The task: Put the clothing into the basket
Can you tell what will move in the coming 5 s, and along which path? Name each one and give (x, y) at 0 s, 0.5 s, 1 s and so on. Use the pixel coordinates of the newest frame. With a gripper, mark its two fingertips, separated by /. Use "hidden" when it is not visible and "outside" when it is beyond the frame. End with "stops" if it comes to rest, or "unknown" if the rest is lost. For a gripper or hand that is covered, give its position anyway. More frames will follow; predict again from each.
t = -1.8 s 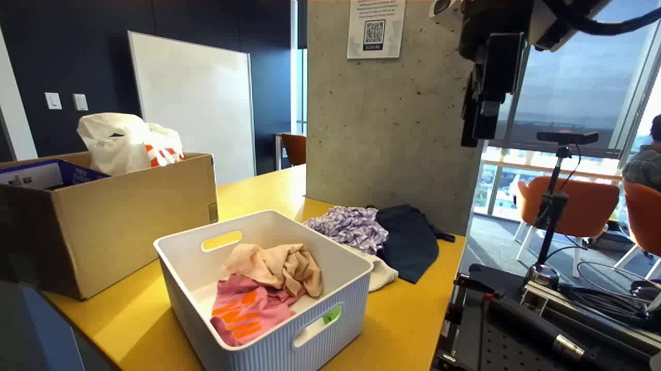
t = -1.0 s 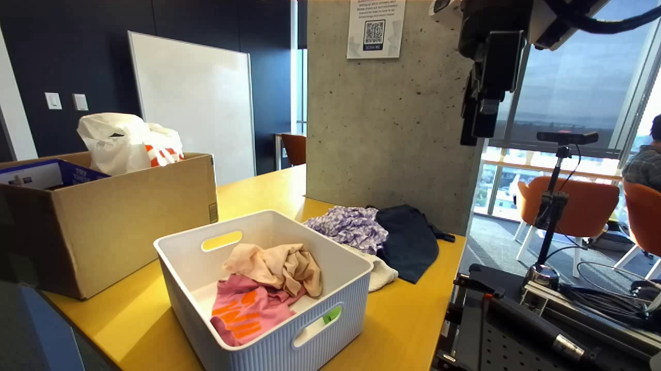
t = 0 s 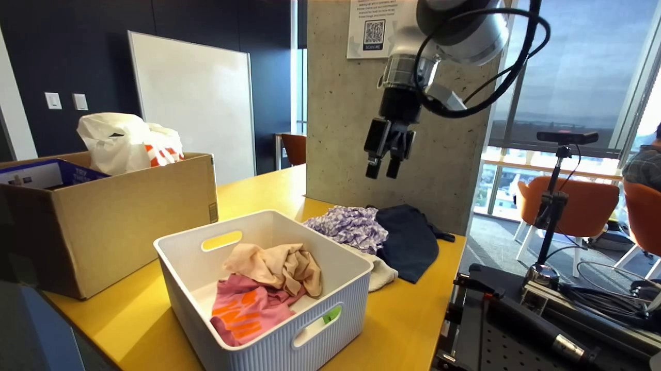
light grey cloth: (359, 270) (359, 270) (359, 270) (359, 270) (359, 270) (359, 270) (360, 269) (365, 262) (370, 233) (375, 218) (375, 228)
gripper: (390, 178)/(372, 179) (380, 207)/(359, 211) (372, 211)/(350, 215) (372, 212)/(350, 215) (346, 236)/(324, 242) (347, 257)/(324, 264) (351, 264)/(331, 269) (344, 262)/(338, 263) (354, 216)/(353, 216) (379, 199)/(378, 199) (364, 226)/(362, 226)

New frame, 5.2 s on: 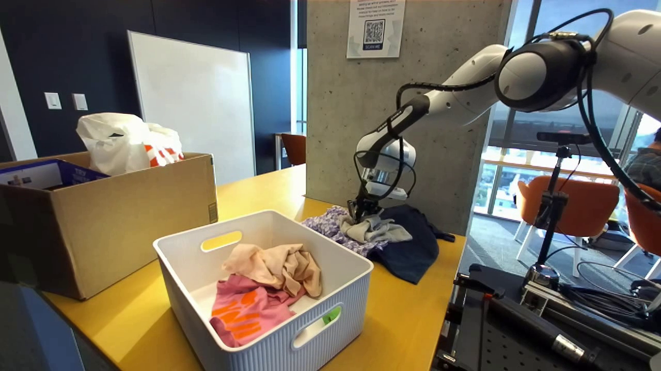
light grey cloth: (375, 230) (374, 227) (374, 227) (374, 230) (372, 234) (356, 223) (340, 213) (348, 200) (376, 208) (408, 228) (413, 240)
gripper: (362, 231)/(356, 230) (372, 216)/(354, 214) (378, 213)/(356, 210) (372, 232)/(350, 232) (366, 239)/(347, 240) (349, 232)/(343, 232) (327, 212)/(322, 212) (342, 192)/(337, 192) (369, 201)/(364, 200) (406, 224)/(401, 224) (414, 233)/(401, 232)

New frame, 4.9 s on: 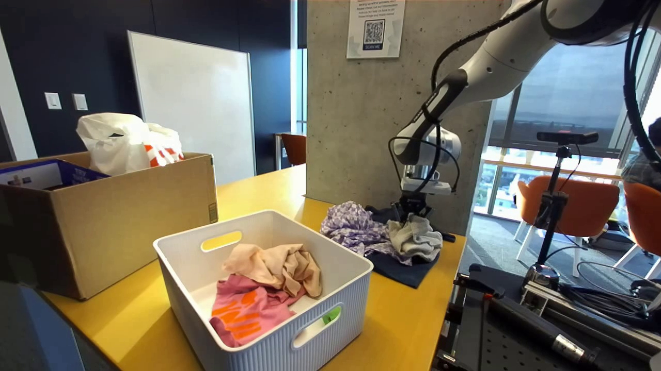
light grey cloth: (414, 239) (411, 241) (411, 241) (411, 241) (411, 241) (411, 241) (411, 241) (408, 239) (402, 232) (391, 236) (393, 244)
purple checkered garment: (356, 231) (354, 231) (354, 231) (354, 231) (354, 231) (354, 231) (354, 231) (353, 231) (350, 231) (344, 239) (349, 261)
navy blue garment: (402, 245) (402, 245) (402, 245) (402, 245) (402, 245) (402, 245) (402, 245) (400, 243) (395, 235) (382, 241) (381, 250)
gripper: (413, 235)/(404, 234) (423, 208)/(400, 204) (423, 197)/(398, 191) (411, 207)/(388, 201) (414, 205)/(392, 200) (413, 218)/(393, 213) (406, 220)/(391, 217) (398, 216)/(394, 215) (384, 194)/(382, 193) (361, 204)/(360, 203) (364, 227)/(362, 227)

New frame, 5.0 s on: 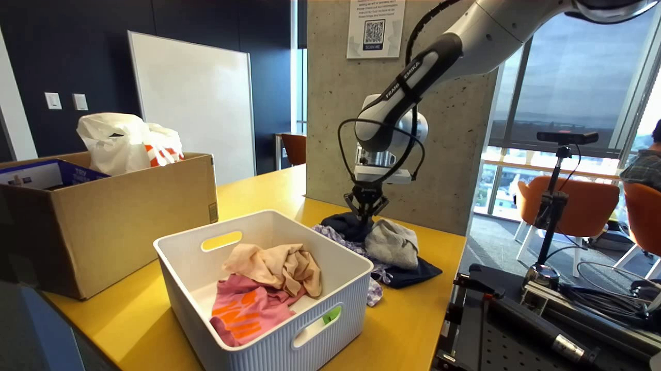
light grey cloth: (393, 244) (396, 249) (397, 249) (397, 249) (396, 249) (394, 250) (392, 250) (388, 252) (388, 253) (385, 252) (381, 251)
purple checkered garment: (349, 261) (357, 270) (357, 271) (357, 271) (357, 271) (357, 270) (356, 269) (353, 269) (352, 269) stops
gripper: (364, 227)/(362, 227) (376, 247)/(375, 247) (380, 242)/(368, 244) (398, 232)/(372, 235) (397, 243)/(369, 244) (389, 246)/(361, 247) (382, 245)/(357, 247) (368, 247)/(347, 249) (373, 251)/(355, 248) (365, 250)/(346, 248) (354, 251)/(331, 253)

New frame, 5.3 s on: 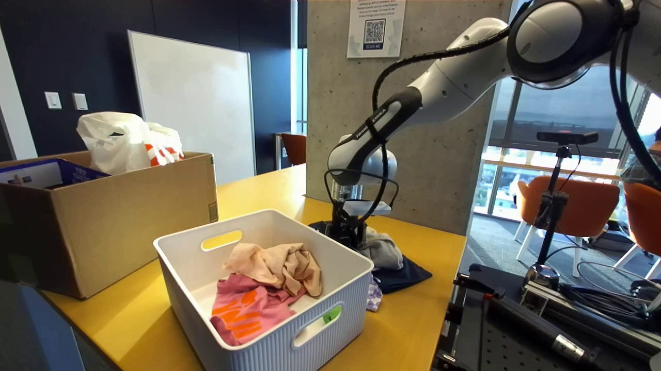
light grey cloth: (378, 250) (376, 249) (369, 246) (362, 239) (358, 217) (359, 178) (343, 163) (309, 176) (276, 189) (285, 217) (302, 248)
purple checkered garment: (346, 270) (345, 269) (340, 262) (331, 243) (325, 218) (323, 178) (304, 152) (267, 144) (231, 135) (241, 194) (257, 264)
navy blue garment: (370, 259) (369, 258) (364, 255) (359, 247) (350, 235) (345, 211) (345, 205) (344, 221) (343, 236) stops
gripper: (352, 256)/(329, 260) (351, 258)/(330, 262) (342, 257)/(334, 259) (337, 243)/(332, 244) (343, 206)/(337, 206) (347, 153)/(342, 152) (345, 91)/(339, 89) (315, 7)/(307, 2) (256, 53)/(246, 49) (270, 166)/(262, 167) (286, 221)/(279, 224)

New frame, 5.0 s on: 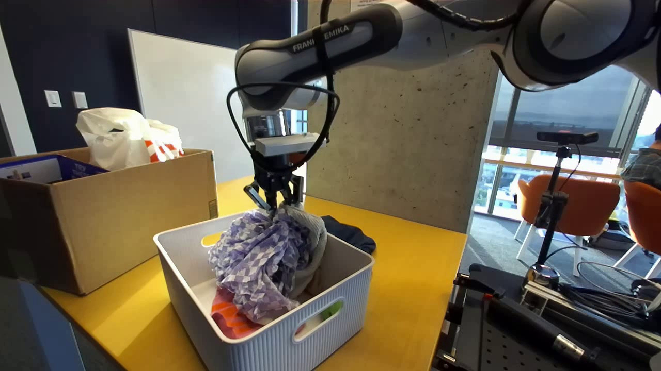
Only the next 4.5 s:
light grey cloth: (302, 248) (287, 244) (276, 250) (268, 255) stops
purple checkered garment: (257, 264) (247, 279) (242, 283) stops
navy blue garment: (343, 238) (343, 238) (343, 238) (343, 238) (343, 238) (343, 238) (337, 221) (315, 189) (289, 178) (266, 192)
gripper: (286, 221)/(279, 224) (284, 185)/(258, 191) (321, 139)/(288, 140) (354, 180)/(328, 181) (342, 234)/(317, 237) (338, 247)/(323, 249) (334, 206)/(331, 205) (319, 138)/(316, 137) (271, 119)/(267, 119) (248, 162)/(243, 163)

